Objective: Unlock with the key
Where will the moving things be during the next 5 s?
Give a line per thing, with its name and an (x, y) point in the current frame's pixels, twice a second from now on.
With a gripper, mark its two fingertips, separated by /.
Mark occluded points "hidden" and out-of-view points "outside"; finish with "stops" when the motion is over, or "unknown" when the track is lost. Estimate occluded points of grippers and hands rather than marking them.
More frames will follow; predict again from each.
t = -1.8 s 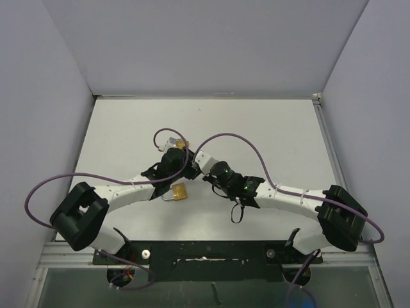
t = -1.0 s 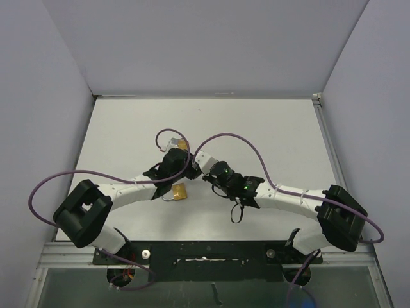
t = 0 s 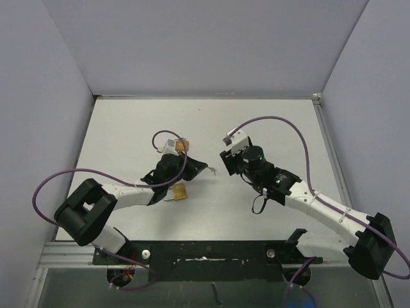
small silver keys on a ring: (212, 169) (217, 164) (229, 155) (234, 152) (236, 152) (238, 153) (238, 153) (238, 154) (244, 158) (243, 165) (242, 166)
robot's left gripper: (206, 165)/(207, 164) (209, 159)/(209, 159) (225, 147)/(225, 147) (228, 148)/(228, 147) (231, 147)/(231, 146) (231, 147)/(232, 147) (231, 147)/(231, 147) (223, 153)/(228, 146) (200, 149)/(217, 144) (175, 174)/(196, 181) (168, 183)/(188, 192)
robot's right gripper: (227, 157)/(238, 150) (239, 156)/(248, 154) (240, 150)/(246, 150) (238, 148)/(241, 149) (238, 147)/(239, 148) (238, 148)/(238, 148) (237, 147)/(238, 147) (239, 148)/(239, 149) (244, 153)/(244, 153) (242, 159)/(243, 159) (241, 161)/(242, 161)

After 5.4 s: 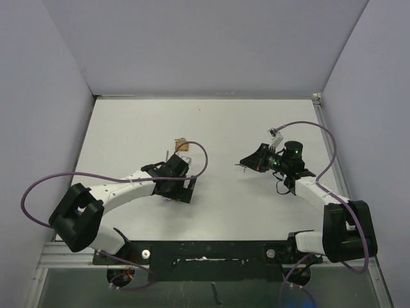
large brass padlock: (176, 193) (176, 193) (177, 193) (183, 192) (184, 191) (184, 190) (184, 190) (184, 190) (185, 190) (188, 190) (192, 190)
small silver keys on a ring: (242, 166) (242, 167) (242, 167) (242, 167) (242, 167) (242, 167) (242, 167) (242, 167) (242, 168) (240, 170) (233, 174)
robot's left gripper: (168, 195)/(189, 201) (171, 197)/(192, 201) (176, 195)/(197, 201) (183, 194)/(203, 200) (182, 192)/(203, 199) (178, 183)/(199, 192) (178, 180)/(197, 189) (178, 183)/(197, 192) (179, 182)/(197, 190) (183, 183)/(195, 189) (202, 175)/(210, 186)
robot's right gripper: (241, 161)/(242, 161) (241, 162)/(242, 162) (241, 161)/(242, 161) (241, 161)/(242, 161) (241, 161)/(242, 161) (241, 162)/(242, 162) (241, 162)/(242, 162) (241, 162)/(242, 162) (241, 163)/(242, 163) (240, 164)/(240, 164) (235, 167)/(235, 167)

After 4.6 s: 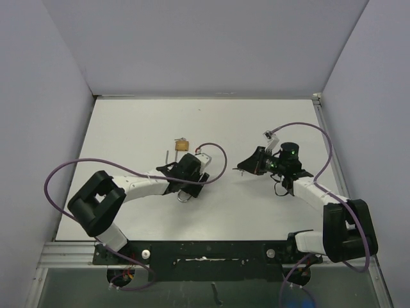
large brass padlock: (188, 191) (193, 190) (197, 190) (198, 188) (199, 187) (200, 185) (201, 185) (202, 182) (203, 179) (203, 176) (203, 174)
small silver keys on a ring: (240, 170) (231, 176) (223, 182) (220, 181) (217, 181) (214, 181) (214, 179) (214, 174) (214, 169) (214, 167) hidden
robot's left gripper: (187, 182)/(199, 190) (201, 179)/(209, 191) (199, 180)/(206, 193) (200, 176)/(207, 190) (201, 176)/(208, 189) (201, 176)/(207, 190) (202, 176)/(208, 189) (202, 172)/(210, 185) (202, 168)/(210, 180) (202, 167)/(211, 177) (202, 165)/(211, 176)
robot's right gripper: (238, 165)/(239, 165) (233, 168)/(233, 168) (221, 176)/(222, 176) (215, 175)/(216, 175) (212, 175)/(213, 175) (210, 177)/(211, 177) (210, 177)/(211, 176) (210, 172)/(211, 172) (211, 167)/(212, 166) (210, 164)/(211, 163) (210, 162)/(211, 162)

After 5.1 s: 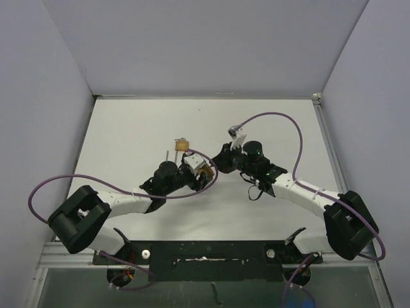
robot's left gripper: (202, 165)/(211, 175) (202, 164)/(211, 175) (201, 164)/(210, 175) (202, 163)/(211, 174) (206, 163)/(214, 175) (208, 161)/(215, 173) (207, 161)/(215, 172) (206, 162)/(215, 172) (206, 159)/(217, 168) (205, 155)/(217, 163) (205, 157)/(217, 165)
robot's right gripper: (210, 162)/(211, 161) (209, 161)/(210, 160) (209, 161)/(210, 161) (210, 160)/(211, 160) (211, 162)/(212, 162) (213, 160)/(214, 160) (212, 160)/(213, 159) (212, 161)/(213, 161) (213, 157)/(214, 157) stops

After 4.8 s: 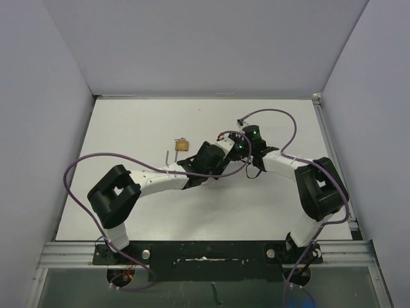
large brass padlock: hidden hidden hidden (215, 148) (218, 156) (223, 157) (221, 157) (217, 155) (216, 155) (220, 156) (222, 157)
robot's left gripper: (205, 157)/(217, 165) (206, 155)/(219, 163) (208, 145)/(221, 151) (207, 135)/(222, 137) (210, 149)/(224, 148) (217, 150)/(231, 148) (213, 151)/(227, 147) (210, 148)/(222, 143) (206, 149)/(219, 144) (212, 148)/(225, 142) (216, 151)/(229, 145)
robot's right gripper: (214, 154)/(215, 155) (213, 152)/(217, 155) (233, 149)/(241, 156) (230, 162)/(248, 163) (232, 168)/(249, 169) (229, 163)/(245, 165) (228, 165)/(244, 168) (227, 162)/(243, 164) (234, 159)/(253, 158) (230, 168)/(250, 164) (225, 172)/(245, 166)

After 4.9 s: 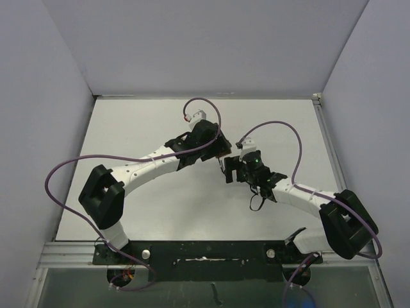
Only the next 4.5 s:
large brass padlock: (223, 157) (217, 157) (211, 157) (215, 153) stops
robot's left gripper: (216, 151)/(229, 145) (211, 151)/(224, 145) (206, 150)/(220, 148) (211, 147)/(224, 146) (210, 149)/(223, 148) (209, 147)/(222, 146) (210, 148)/(223, 146) (208, 148)/(227, 145) (193, 139)/(214, 138) (120, 148)/(144, 140)
robot's right gripper: (225, 172)/(245, 167) (229, 168)/(249, 164) (243, 159)/(265, 157) (247, 159)/(269, 158) (251, 159)/(272, 158) (251, 159)/(272, 159) (251, 159)/(272, 159) (252, 158)/(273, 158) (251, 160)/(272, 161) (252, 163)/(273, 168)

